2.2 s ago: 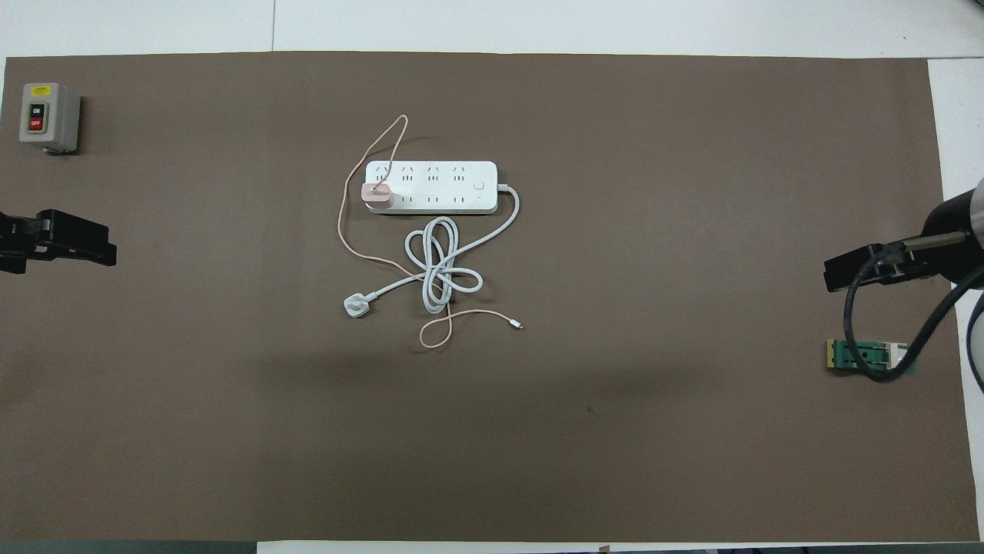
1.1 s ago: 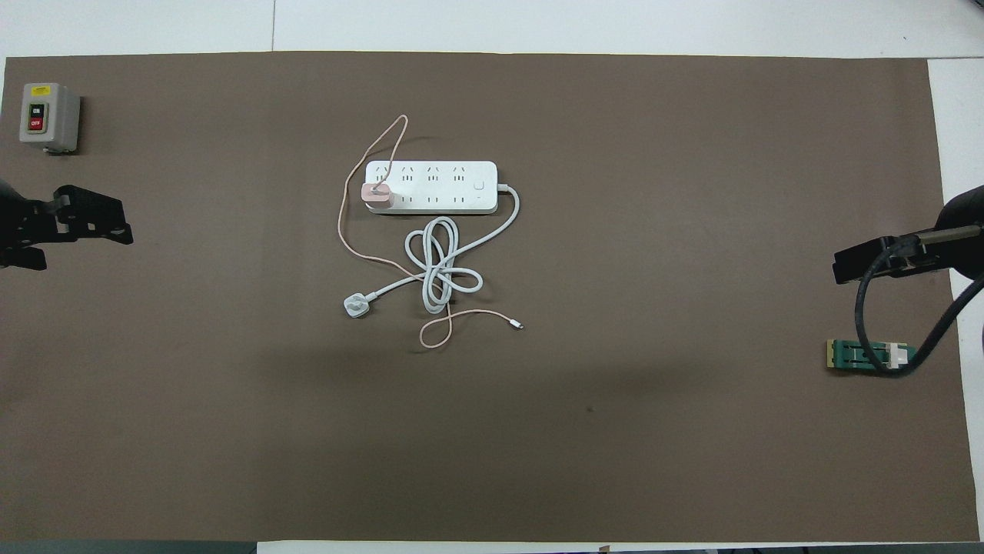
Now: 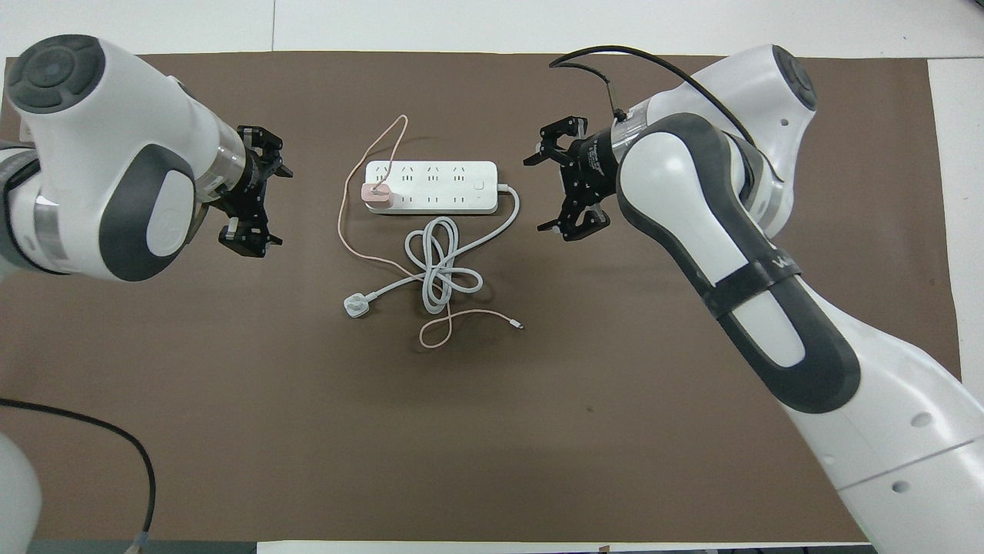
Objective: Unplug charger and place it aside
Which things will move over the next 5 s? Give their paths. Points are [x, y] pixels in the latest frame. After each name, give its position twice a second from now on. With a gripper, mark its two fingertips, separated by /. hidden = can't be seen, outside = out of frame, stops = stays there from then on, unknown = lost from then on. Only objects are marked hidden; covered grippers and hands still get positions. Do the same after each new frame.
robot's left gripper: [284, 176]/[274, 238] [347, 160]/[347, 216] [360, 157]/[362, 212] [377, 171]/[378, 222] [377, 189]/[377, 205] stops
robot's right gripper: [539, 224]/[526, 165] [487, 209]/[481, 154] [465, 204]/[458, 153] [458, 209]/[450, 159] [474, 211]/[465, 161] [478, 207]/[468, 157] [478, 209]/[468, 160] stops

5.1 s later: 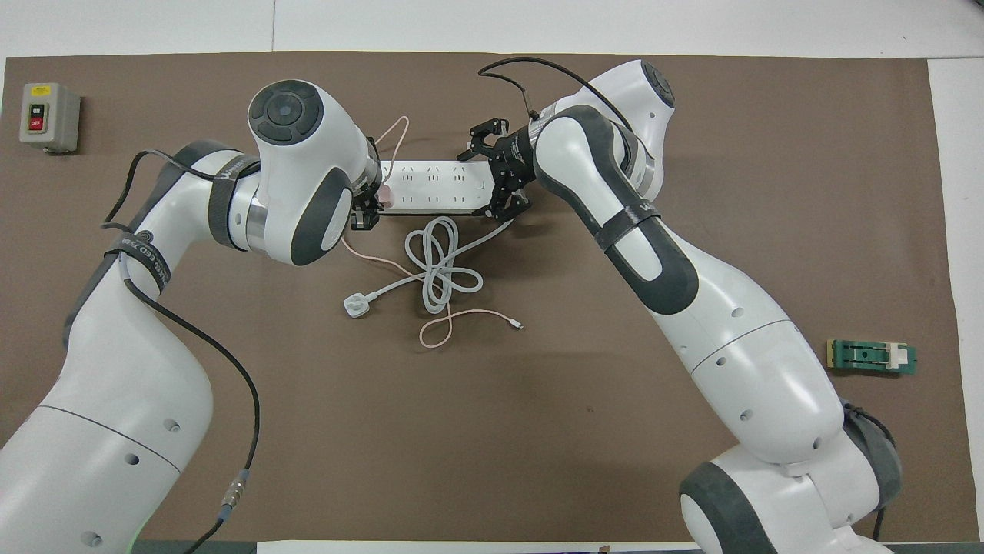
robot's right gripper: [475, 211]/[461, 162] [483, 208]/[468, 158] [483, 193]/[471, 142] [468, 201]/[455, 150] [475, 206]/[461, 156] [471, 203]/[458, 153] [469, 201]/[456, 151] [464, 201]/[451, 150] [459, 209]/[444, 159] [464, 200]/[453, 149] [462, 195]/[454, 144]

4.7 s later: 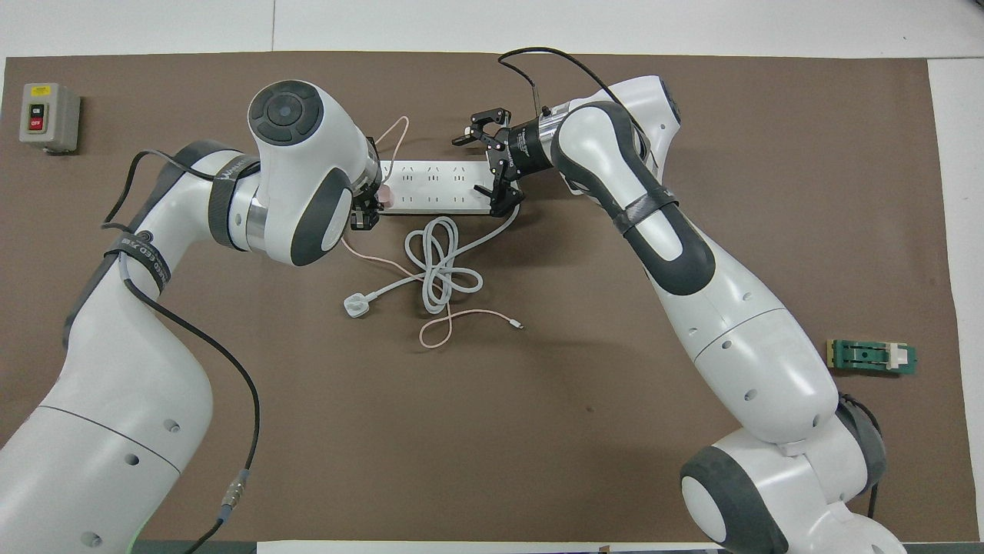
pink charger with cable: [377, 194] [377, 194] [377, 194] [377, 194] [377, 194] [377, 194] [377, 194] [377, 194] [377, 194] [375, 191] [347, 179]
robot's left gripper: [378, 189]/[377, 205] [378, 189]/[377, 205] [377, 189]/[377, 205] [377, 189]/[377, 205] [377, 189]/[377, 205] [377, 189]/[377, 205] [377, 189]/[377, 205] [377, 189]/[377, 205] [377, 189]/[377, 205] [376, 187]/[375, 203] [319, 173]/[317, 191]
robot's right gripper: [464, 197]/[455, 146] [462, 195]/[455, 144] [470, 191]/[464, 138] [472, 192]/[464, 140] [477, 210]/[467, 159] [477, 213]/[466, 162] [486, 212]/[474, 163] stops

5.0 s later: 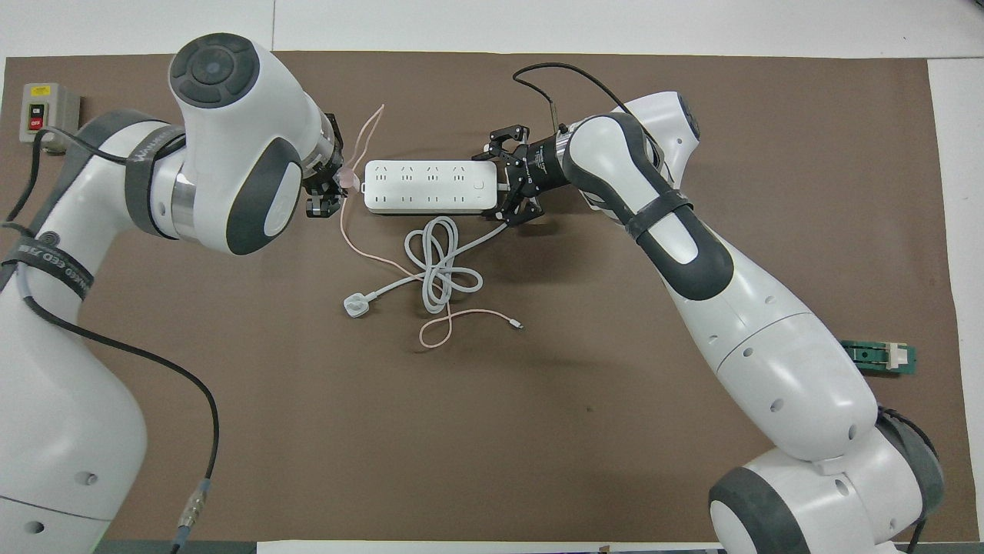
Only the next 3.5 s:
pink charger with cable: [346, 178] [165, 181] [130, 194] [179, 203] [188, 202] stops
robot's left gripper: [315, 173]/[314, 192] [170, 174]/[164, 192] [139, 206]/[129, 221] [154, 187]/[122, 228] [136, 217]/[70, 248] [145, 255]/[63, 262] [142, 251]/[58, 250] [141, 258]/[56, 256]
robot's right gripper: [484, 212]/[475, 163] [484, 212]/[475, 163] [494, 206]/[483, 155] [536, 186]/[521, 130] [649, 183]/[599, 139] [826, 164]/[750, 163] [911, 210]/[825, 214] [915, 243]/[830, 248]

